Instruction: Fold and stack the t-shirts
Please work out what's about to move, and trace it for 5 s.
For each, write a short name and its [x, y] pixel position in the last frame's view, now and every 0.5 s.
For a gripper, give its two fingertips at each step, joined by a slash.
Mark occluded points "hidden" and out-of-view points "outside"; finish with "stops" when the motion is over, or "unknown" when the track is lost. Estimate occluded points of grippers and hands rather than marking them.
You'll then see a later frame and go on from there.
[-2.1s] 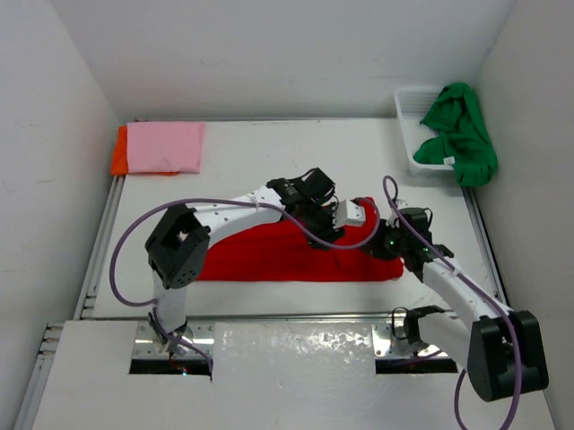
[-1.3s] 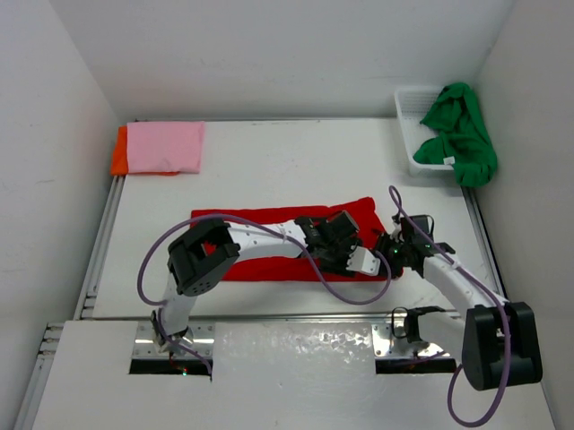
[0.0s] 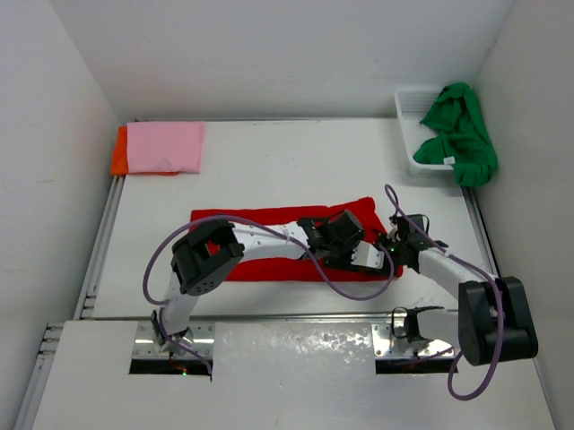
robot's left gripper: [345, 242]/[341, 262] [343, 255]/[342, 257] [325, 258]/[325, 260] [320, 262]/[320, 264] [325, 247]/[319, 267] [327, 241]/[326, 249] [325, 254]/[325, 264] [327, 256]/[327, 263] [328, 244]/[329, 262] [255, 167]/[270, 181] [187, 206]/[209, 210]
robot's right gripper: [359, 267]/[363, 270] [360, 268]/[361, 268] [370, 263]/[370, 263] [372, 267]/[373, 267] [373, 232]/[380, 234] [369, 206]/[377, 209] [370, 204]/[373, 205] [379, 202]/[379, 202] [375, 193]/[383, 198] [370, 198]/[379, 202] [370, 201]/[379, 205]

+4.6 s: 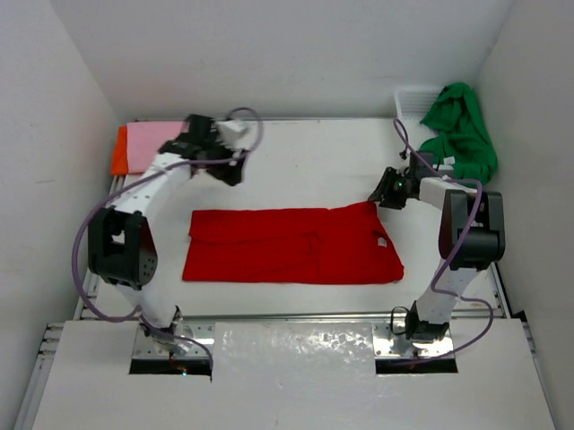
robot's left gripper: [228, 170]/[245, 181] [189, 208]/[210, 212] [201, 214]/[202, 214] [197, 215]/[199, 216] stops
robot's right gripper: [370, 199]/[379, 204] [370, 202]/[378, 206] [375, 203]/[375, 203] [377, 192]/[386, 197] [382, 220]/[390, 219] [374, 231]/[383, 227] [375, 220]/[383, 216] [385, 212]/[386, 212] [390, 205]/[396, 206] [396, 188]/[403, 190] [374, 201]/[374, 201]

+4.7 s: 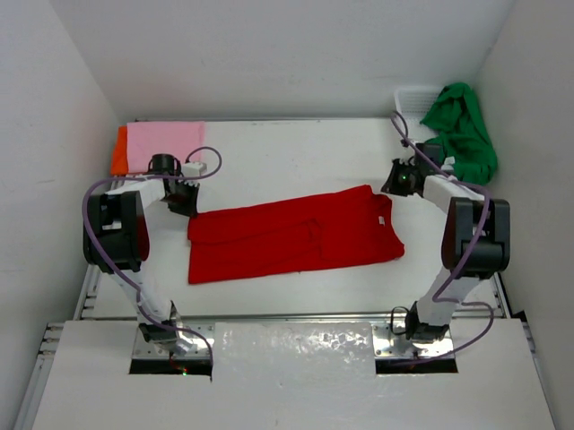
red t-shirt: [293, 236] [293, 235] [293, 234] [292, 232] [292, 232] [292, 232] [290, 230] [283, 224] [282, 211] [283, 206] [282, 206]
robot's left gripper: [195, 215]/[197, 215] [195, 214]/[197, 214] [195, 214]/[197, 215] [195, 214]/[196, 215] [194, 213]/[196, 214] [187, 207]/[197, 211] [188, 213]/[195, 216] [189, 233]/[191, 234] [199, 250]/[201, 253] [206, 253]/[213, 262] [182, 238]/[192, 244]
robot's right gripper: [382, 190]/[383, 190] [371, 200]/[372, 201] [368, 191]/[368, 191] [382, 166]/[382, 166] [377, 167]/[391, 171] [386, 249]/[403, 257] [388, 245]/[391, 247] [379, 207]/[380, 207] [360, 157]/[362, 158] [352, 128]/[367, 138] [317, 167]/[344, 175]

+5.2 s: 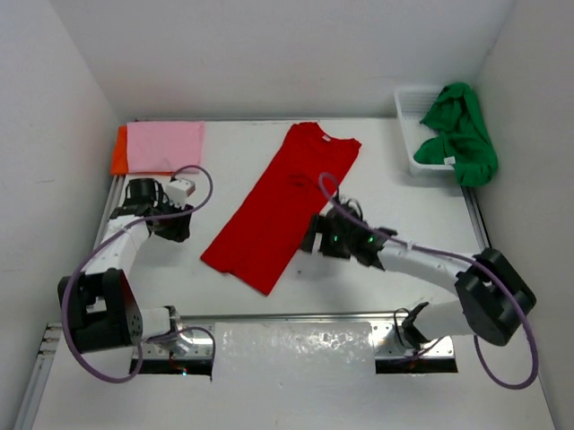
red t-shirt: [282, 206] [282, 206] [282, 206] [295, 209] [306, 212] [308, 212] [308, 212] [309, 202] [309, 187] [310, 181] [310, 179]
robot's left gripper: [178, 230]/[190, 235] [174, 216]/[187, 221] [174, 216]/[187, 221] [203, 219]/[213, 227] [269, 253]/[268, 268] [262, 273]/[250, 287] [270, 284]/[265, 289] [282, 245]/[281, 248] [286, 178]/[286, 180] [284, 169]/[284, 171] [284, 158]/[288, 168]
robot's right gripper: [301, 244]/[325, 249] [267, 285]/[281, 291] [266, 285]/[266, 285] [310, 288]/[310, 288] [334, 292]/[339, 295] [333, 298]/[347, 302] [330, 295]/[332, 296] [341, 260]/[342, 260] [340, 201]/[340, 201] [341, 184]/[341, 184] [343, 177]/[348, 180]

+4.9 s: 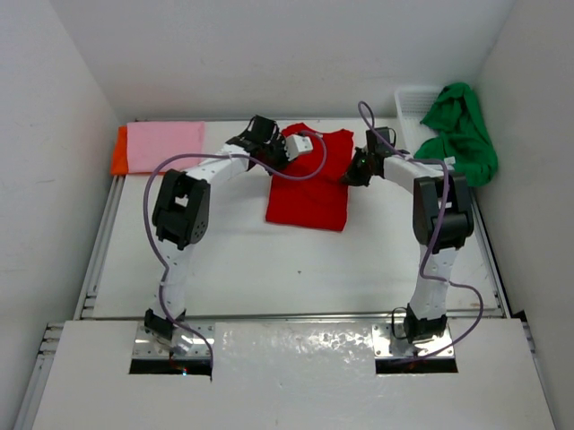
red t-shirt: [310, 179] [310, 179] [311, 178] [312, 173] [312, 171] [312, 171] [312, 171] [312, 172] [309, 187] [302, 220] [298, 235]
robot's left gripper: [285, 163]/[286, 168] [269, 142]/[277, 153] [282, 178]/[286, 184] [277, 200]/[281, 205] [276, 197]/[282, 203] [270, 179]/[273, 193] [272, 196]/[272, 214] [273, 204]/[273, 205] [267, 224]/[268, 225] [251, 272]/[251, 274] [249, 235]/[250, 237]
robot's right gripper: [341, 181]/[343, 181] [360, 150]/[363, 151] [317, 177]/[317, 177] [319, 171]/[319, 171] [343, 142]/[343, 142] [348, 184]/[363, 189] [333, 214]/[345, 221] [333, 216]/[333, 216] [334, 229]/[335, 229] [335, 276]/[336, 276] [333, 241]/[334, 241]

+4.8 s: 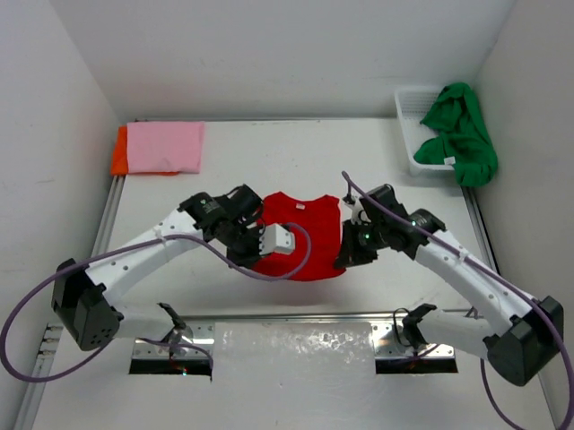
red t-shirt: [299, 237] [298, 232] [297, 225] [297, 220] [297, 219] [297, 216] [297, 213] stops
robot's left gripper: [252, 265]/[252, 267] [256, 210]/[257, 212] [258, 197]/[259, 199] [260, 169]/[267, 174] [262, 168]/[267, 171] [266, 194]/[271, 196] [245, 173]/[253, 175] [226, 128]/[248, 139] [241, 208]/[262, 212] [258, 208]/[274, 206] [271, 212]/[272, 211]
robot's right gripper: [336, 265]/[336, 265] [333, 218]/[333, 218] [332, 206]/[333, 206] [344, 182]/[351, 186] [330, 177]/[331, 178] [331, 198]/[331, 198] [342, 180]/[342, 180] [343, 179]/[356, 179] [330, 211]/[344, 214] [326, 212]/[339, 217] [324, 211]/[336, 215]

